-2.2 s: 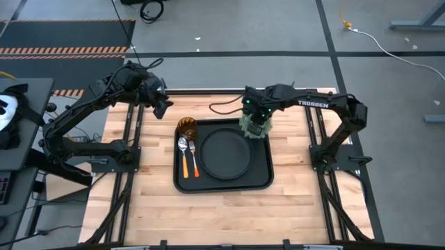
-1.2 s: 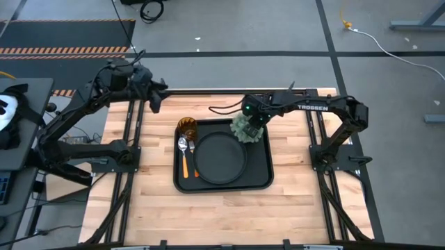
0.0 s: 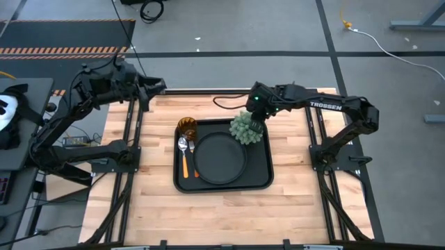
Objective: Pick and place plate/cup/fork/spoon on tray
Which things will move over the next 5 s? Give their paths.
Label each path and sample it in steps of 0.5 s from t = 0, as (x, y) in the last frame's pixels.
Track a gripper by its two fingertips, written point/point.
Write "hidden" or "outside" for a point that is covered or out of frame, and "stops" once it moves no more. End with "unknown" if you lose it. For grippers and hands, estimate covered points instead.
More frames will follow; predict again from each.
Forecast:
robot's left gripper: (161, 80)/(165, 86) (171, 79)/(173, 84) (189, 89)/(189, 89) (191, 94)/(191, 95) (195, 114)/(195, 115) (182, 125)/(182, 126) (167, 134)/(167, 134) (167, 141)/(166, 142) (168, 144)/(167, 145) stops
robot's right gripper: (251, 119)/(252, 116) (242, 113)/(242, 111) (257, 111)/(257, 110) (260, 109)/(260, 108) (263, 124)/(263, 124) (271, 128)/(271, 128) (289, 134)/(288, 134) (297, 144)/(296, 144) (297, 146)/(296, 145) (297, 146)/(296, 145) (294, 148)/(293, 148)

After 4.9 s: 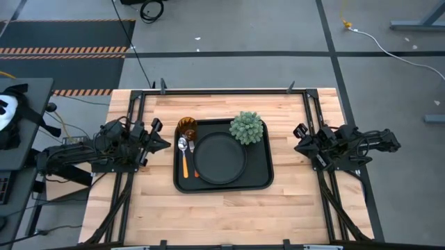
green artificial potted plant: (246, 128) (246, 128) (246, 128) (246, 128) (246, 128) (246, 128) (246, 128) (247, 128) (258, 119) (280, 102) (295, 103)
robot's left gripper: (171, 144)/(170, 145) (172, 144)/(171, 145) (172, 144)/(171, 145) (167, 141)/(167, 142) (167, 133)/(167, 134) (168, 126)/(168, 127) (168, 126)/(167, 126) (168, 125)/(167, 125) (167, 123)/(167, 123) (167, 119)/(167, 119) (169, 114)/(169, 114)
robot's right gripper: (295, 148)/(294, 147) (291, 146)/(290, 145) (287, 141)/(287, 141) (290, 140)/(289, 139) (286, 126)/(286, 126) (261, 126)/(261, 124) (246, 134)/(247, 121) (245, 132)/(246, 122) (251, 118)/(252, 117) (278, 96)/(278, 95) (294, 96)/(295, 96)

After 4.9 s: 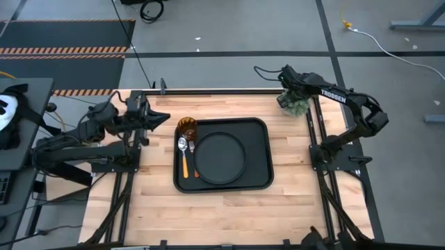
robot's left gripper: (170, 116)/(170, 116) (168, 115)/(168, 115) (167, 124)/(167, 124) (171, 125)/(171, 126) (173, 132)/(173, 134) (168, 135)/(168, 137) (172, 136)/(172, 138) (176, 142)/(176, 143) stops
robot's right gripper: (294, 96)/(294, 96) (289, 100)/(293, 98) (271, 128)/(272, 124) (269, 147)/(269, 145) (278, 145)/(277, 142) (283, 144)/(282, 142) (281, 145)/(281, 143) (279, 145)/(278, 142) (275, 142)/(275, 139) stops

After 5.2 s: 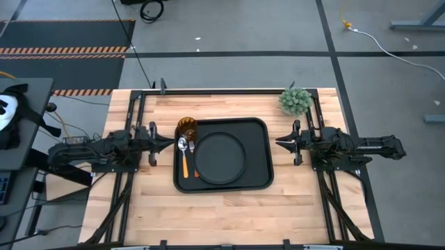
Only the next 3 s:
robot's left gripper: (175, 141)/(175, 142) (173, 149)/(172, 151) (172, 156)/(172, 158) (173, 147)/(173, 149) stops

